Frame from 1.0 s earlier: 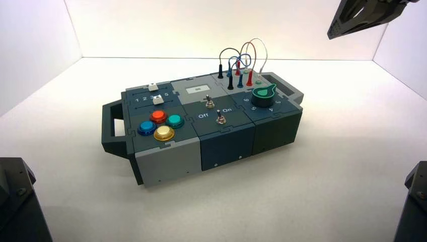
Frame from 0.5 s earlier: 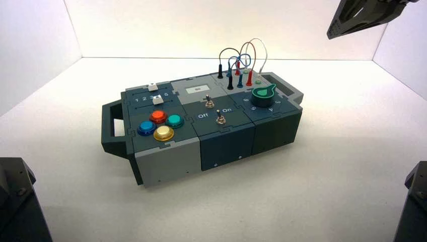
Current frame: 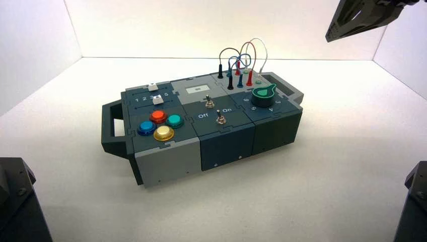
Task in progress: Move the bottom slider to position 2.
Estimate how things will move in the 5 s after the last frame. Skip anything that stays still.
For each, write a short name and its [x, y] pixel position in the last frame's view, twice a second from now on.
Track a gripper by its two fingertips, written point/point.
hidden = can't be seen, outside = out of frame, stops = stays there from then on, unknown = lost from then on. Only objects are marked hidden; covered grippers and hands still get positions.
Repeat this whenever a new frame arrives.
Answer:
robot's left gripper: outside [77, 6]/[77, 6] [104, 12]/[104, 12] [142, 52]/[142, 52] [163, 75]/[163, 75] [166, 91]/[166, 91] [167, 94]/[167, 94] [161, 102]/[161, 102] [161, 101]/[161, 101] [166, 93]/[166, 93] [164, 94]/[164, 94]

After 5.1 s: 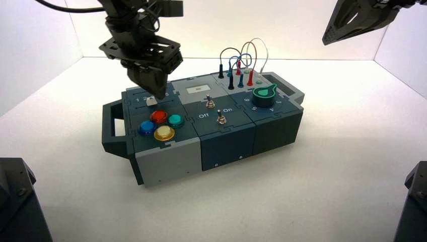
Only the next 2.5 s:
robot's left gripper: [161, 96]/[161, 96] [157, 99]/[157, 99] [157, 98]/[157, 98] [167, 88]/[167, 88] [136, 58]/[136, 58] [100, 51]/[100, 51]

